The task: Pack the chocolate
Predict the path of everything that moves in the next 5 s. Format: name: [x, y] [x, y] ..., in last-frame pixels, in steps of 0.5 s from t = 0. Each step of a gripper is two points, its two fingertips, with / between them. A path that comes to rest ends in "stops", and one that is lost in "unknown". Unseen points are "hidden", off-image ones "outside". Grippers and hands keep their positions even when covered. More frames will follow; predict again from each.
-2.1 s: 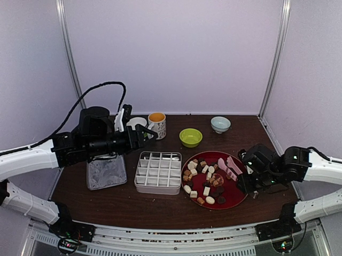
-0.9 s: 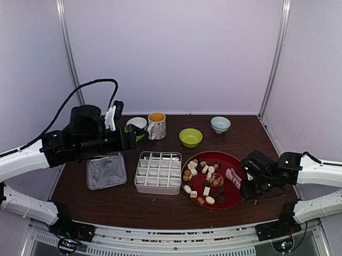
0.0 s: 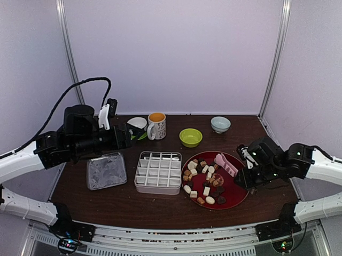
pink-tipped tongs: [236, 174] [215, 165] [201, 160] [199, 161] [196, 161] [206, 164] [221, 166] [232, 168] [242, 170] [248, 177] [252, 183]
brown chocolate piece: [216, 161] [194, 153] [180, 149] [178, 153] [177, 157] [177, 158] [178, 158] [179, 159] stops
robot's left gripper: [127, 134]/[142, 131] [113, 143]/[126, 139] [114, 153]/[127, 152] [117, 158]/[130, 157] [122, 162]/[135, 160] [130, 164]/[140, 162] [138, 171]/[146, 168] [141, 174]/[150, 171] [113, 147]/[129, 146] [76, 136]/[96, 136] [66, 137]/[86, 136]
robot's right gripper: [234, 181]/[239, 179] [215, 169]/[219, 168] [195, 166]/[200, 164] [194, 170]/[199, 168] [193, 169]/[199, 166] [200, 163]/[206, 161] [218, 173]/[224, 171] [229, 173]/[236, 172] [239, 175]/[246, 174] [247, 184]/[255, 183] [249, 189]/[258, 188]

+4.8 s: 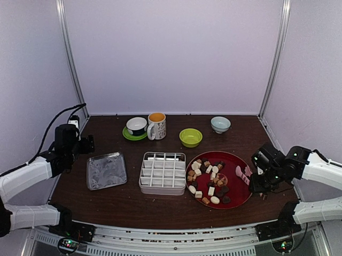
pink-tipped tongs: [252, 182] [251, 184] [249, 185] [248, 184] [247, 183] [245, 179] [243, 176] [238, 176] [235, 176] stops
robot's left gripper: [71, 138]/[91, 138] [65, 137]/[84, 136] [64, 137]/[83, 136] [64, 139]/[83, 138] [66, 141]/[85, 142] [67, 138]/[85, 139] [66, 135]/[85, 136] [71, 138]/[89, 140] stops
robot's right gripper: [249, 188]/[257, 187] [249, 190]/[257, 190] [248, 192]/[254, 191] [246, 190]/[254, 188] [246, 190]/[252, 188] [245, 185]/[250, 183] [243, 182]/[248, 181] [240, 184]/[246, 182] [235, 183]/[241, 181] stops

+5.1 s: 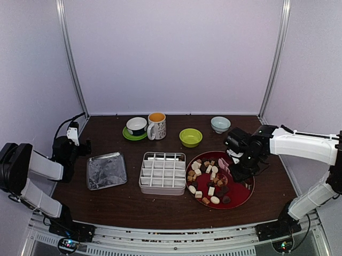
pink-tipped tongs: [234, 173] [233, 169] [232, 166] [231, 165] [222, 160] [204, 154] [185, 156] [184, 155] [191, 152] [214, 155] [229, 171]
dark chocolate piece: [220, 164] [220, 162] [219, 161] [218, 160] [206, 155] [183, 147] [165, 150] [168, 158] stops
robot's right gripper: [234, 180]/[239, 178] [234, 175]/[241, 172] [232, 173]/[238, 170] [230, 171]/[236, 168] [228, 163]/[233, 161] [205, 160]/[210, 159] [186, 163]/[190, 161] [185, 161]/[191, 159] [190, 157]/[197, 153] [214, 163]/[221, 160] [229, 179]/[236, 176]

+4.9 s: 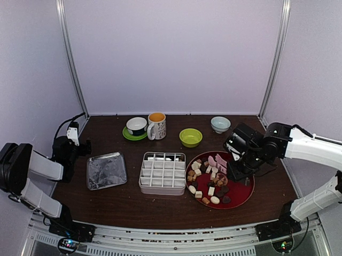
pink-tipped tongs: [229, 170] [228, 174] [227, 179] [224, 176] [213, 157] [188, 153] [176, 156] [175, 155] [187, 150] [215, 166] [213, 173]
white rectangular chocolate: [213, 176] [213, 176] [213, 176] [209, 172] [192, 150] [168, 147] [158, 151] [157, 157] stops
robot's right gripper: [228, 177]/[235, 174] [229, 186]/[237, 184] [226, 187]/[234, 185] [225, 183]/[229, 182] [211, 163]/[216, 163] [185, 157]/[189, 156] [174, 163]/[179, 162] [173, 160]/[180, 158] [186, 157]/[193, 155] [215, 173]/[222, 169] [211, 183]/[219, 181]

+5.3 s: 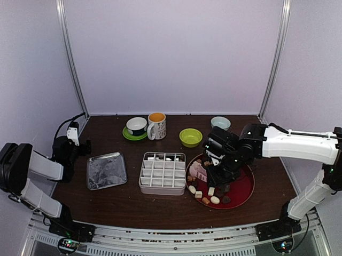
pink-tipped tongs: [210, 177] [210, 180] [211, 181] [205, 164] [189, 155] [174, 158] [171, 157] [175, 152] [180, 148] [189, 145] [192, 148]
tan chocolate cube: [194, 177] [194, 177] [195, 177] [187, 157] [169, 148] [155, 150] [150, 153] [150, 155] stops
robot's right gripper: [208, 185]/[216, 182] [209, 187]/[216, 185] [211, 187]/[216, 186] [207, 173]/[211, 172] [188, 161]/[192, 160] [172, 164]/[176, 163] [167, 166]/[172, 164] [165, 163]/[172, 162] [179, 155]/[186, 154] [187, 154]/[194, 152] [189, 155]/[196, 153]

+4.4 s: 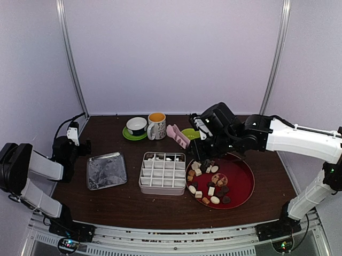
pink-tipped tongs: [189, 145] [190, 148] [202, 150] [219, 166] [228, 176] [229, 177] [227, 176] [224, 171] [221, 164] [210, 164] [199, 166]
white oval chocolate: [215, 170] [215, 170] [215, 170] [215, 170] [215, 170] [215, 170] [214, 169] [211, 164] [203, 155] [192, 156] [180, 157]
robot's right gripper: [187, 153]/[194, 151] [189, 155]/[196, 153] [201, 158]/[208, 156] [222, 177]/[229, 174] [229, 183]/[237, 181] [228, 184]/[236, 182] [226, 183]/[234, 181] [225, 177]/[231, 175] [222, 170]/[227, 168] [204, 168]/[209, 166] [200, 172]/[205, 170]

